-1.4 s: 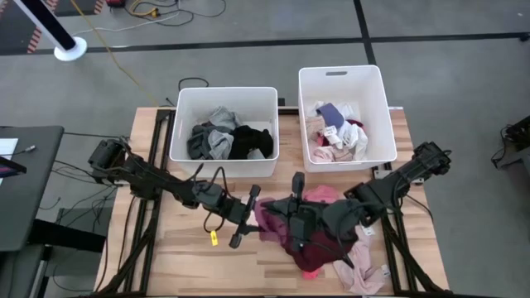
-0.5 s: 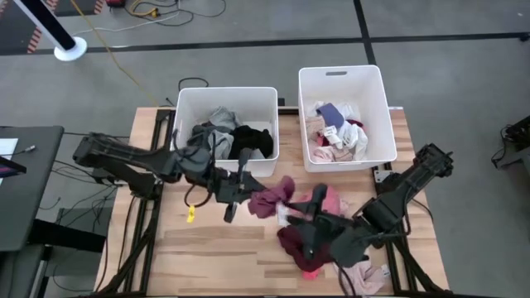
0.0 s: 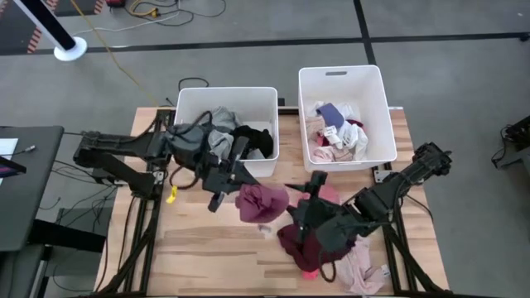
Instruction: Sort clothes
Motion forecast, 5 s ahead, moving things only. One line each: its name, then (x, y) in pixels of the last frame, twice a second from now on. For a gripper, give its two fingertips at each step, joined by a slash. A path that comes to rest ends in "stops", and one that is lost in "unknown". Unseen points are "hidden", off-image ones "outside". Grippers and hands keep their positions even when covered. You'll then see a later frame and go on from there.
mauve garment: (262, 204) (260, 196) (257, 189) (255, 182) (282, 155) (316, 125) (335, 120) (335, 132) (334, 137) (333, 141) (332, 142)
robot's left gripper: (263, 191)/(262, 191) (259, 175)/(259, 175) (258, 176)/(258, 176) (262, 166)/(261, 169) (260, 140)/(258, 155) (256, 149)/(253, 164) (256, 181)/(250, 194) (251, 201)/(245, 214) (247, 212)/(240, 223) (243, 215)/(236, 226) (241, 219)/(234, 230)
robot's right gripper: (280, 202)/(286, 184) (264, 194)/(268, 175) (247, 189)/(248, 172) (247, 172)/(247, 171) (280, 128)/(280, 128) (329, 92)/(329, 92) (349, 91)/(349, 91) (348, 100)/(349, 100) (338, 116)/(338, 115) (330, 131)/(331, 130) (332, 133)/(339, 125)

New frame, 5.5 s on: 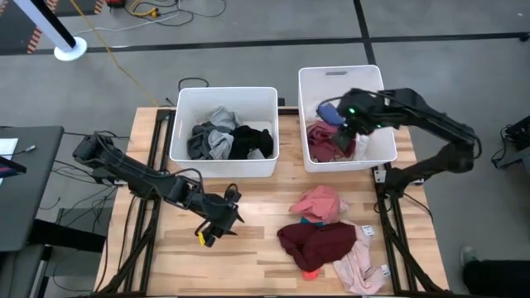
salmon pink garment: (319, 204) (319, 204) (319, 204) (319, 204) (319, 204) (319, 204) (319, 204) (308, 206) (294, 210) (268, 215) (264, 211)
robot's left gripper: (243, 223)/(237, 234) (255, 226)/(248, 238) (278, 217)/(274, 229) (297, 207)/(296, 218) (308, 201)/(308, 213) (307, 203)/(305, 214) (305, 209)/(305, 209) (304, 210)/(304, 210) (287, 200)/(287, 200) (270, 197)/(270, 197) (265, 205)/(265, 205)
robot's right gripper: (336, 133)/(344, 124) (336, 159)/(341, 147) (336, 193)/(337, 179) (342, 228)/(341, 213) (337, 245)/(337, 230) (327, 252)/(328, 237) (319, 252)/(321, 237) (317, 243)/(321, 229) (312, 230)/(318, 216) (289, 221)/(296, 206) (267, 213)/(274, 198)

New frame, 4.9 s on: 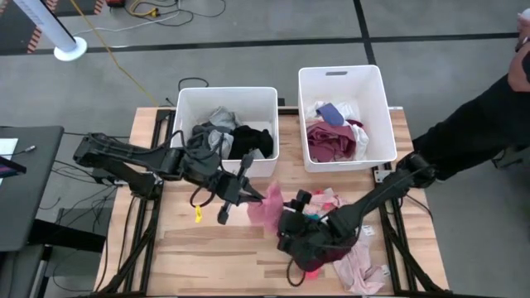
salmon pink garment: (266, 209) (256, 216) (254, 212) (266, 191) (287, 150) (315, 106) (349, 101) (338, 113) stops
robot's left gripper: (266, 201)/(266, 201) (260, 212)/(260, 212) (254, 204)/(254, 205) (242, 192)/(238, 202) (242, 201)/(237, 212) (241, 212)/(236, 222) (243, 216)/(238, 226) (242, 220)/(237, 231) (243, 223)/(237, 234) (246, 224)/(240, 235) (256, 235)/(250, 245)
robot's right gripper: (270, 217)/(276, 201) (260, 206)/(262, 199) (259, 199)/(259, 199) (274, 173)/(274, 173) (300, 125)/(300, 124) (338, 80)/(338, 80) (352, 75)/(352, 75) (340, 83)/(341, 83) (336, 103)/(339, 101) (337, 96)/(347, 89) (330, 111)/(340, 102)

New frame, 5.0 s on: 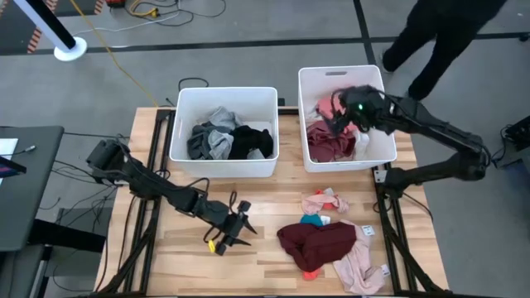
dark maroon garment: (317, 243) (317, 243) (317, 243) (317, 243) (316, 243) (298, 232) (271, 227) (261, 228) (255, 224) (254, 219) (256, 209)
teal sock: (311, 224) (311, 224) (311, 224) (311, 224) (311, 223) (302, 220) (289, 221) stops
robot's left gripper: (256, 235)/(250, 245) (270, 238)/(264, 248) (285, 241)/(280, 250) (293, 245)/(287, 253) (288, 238)/(288, 238) (276, 222)/(276, 222) (267, 212)/(267, 212) (264, 214)/(264, 214) (262, 229)/(262, 229) (264, 229)/(264, 229) (260, 202)/(257, 210)
robot's right gripper: (330, 111)/(340, 102) (315, 146)/(320, 134) (319, 184)/(320, 169) (316, 210)/(316, 194) (314, 229)/(313, 213) (311, 242)/(310, 226) (287, 238)/(289, 223) (268, 231)/(273, 211) (257, 220)/(262, 200) (254, 209)/(256, 201) (257, 202)/(257, 202)

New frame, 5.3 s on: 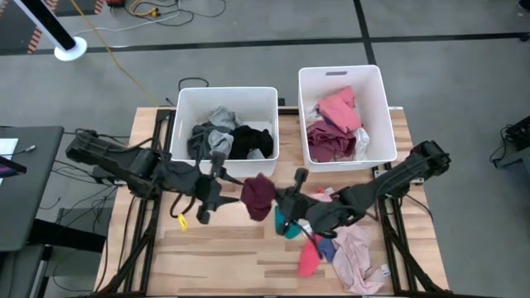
dark maroon garment: (258, 196) (284, 164) (312, 144) (341, 125) (353, 124) (355, 135) (356, 143) (355, 146) stops
robot's left gripper: (244, 184)/(240, 199) (237, 196)/(233, 209) (244, 215)/(239, 227) (259, 225)/(252, 236) (264, 226)/(259, 237) (265, 227)/(259, 238) (270, 220)/(264, 231) (277, 225)/(270, 235) (283, 219)/(277, 229) (281, 221)/(275, 230) (283, 223)/(281, 228)
robot's right gripper: (264, 189)/(264, 189) (289, 149)/(289, 149) (328, 105)/(328, 105) (363, 99)/(363, 99) (360, 111)/(360, 111) (359, 133)/(359, 133) (354, 151)/(354, 150) (348, 152)/(353, 147) (342, 135)/(350, 129) (333, 135)/(337, 126) (319, 153)/(322, 143)

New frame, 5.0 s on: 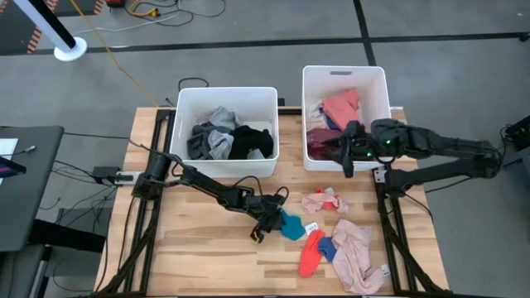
teal sock: (291, 225) (289, 223) (285, 215) (280, 207) (280, 210) (282, 210) (278, 210) (276, 205) (282, 188) (307, 143) (327, 107)
robot's left gripper: (283, 223)/(281, 228) (281, 223)/(281, 223) (278, 216)/(278, 216) (276, 206)/(276, 206) (275, 210)/(275, 210) (279, 211)/(279, 211) (278, 215)/(278, 215) (273, 208)/(272, 210) (258, 188)/(255, 200) (247, 188)/(244, 199) (251, 208)/(248, 219)
robot's right gripper: (319, 153)/(322, 143) (306, 185)/(306, 172) (304, 211)/(302, 197) (290, 226)/(288, 212) (283, 217)/(284, 202) (283, 217)/(283, 202) (275, 215)/(276, 203) (274, 204)/(274, 203) (277, 190)/(277, 189) (298, 149)/(298, 148) (330, 104)/(330, 104)

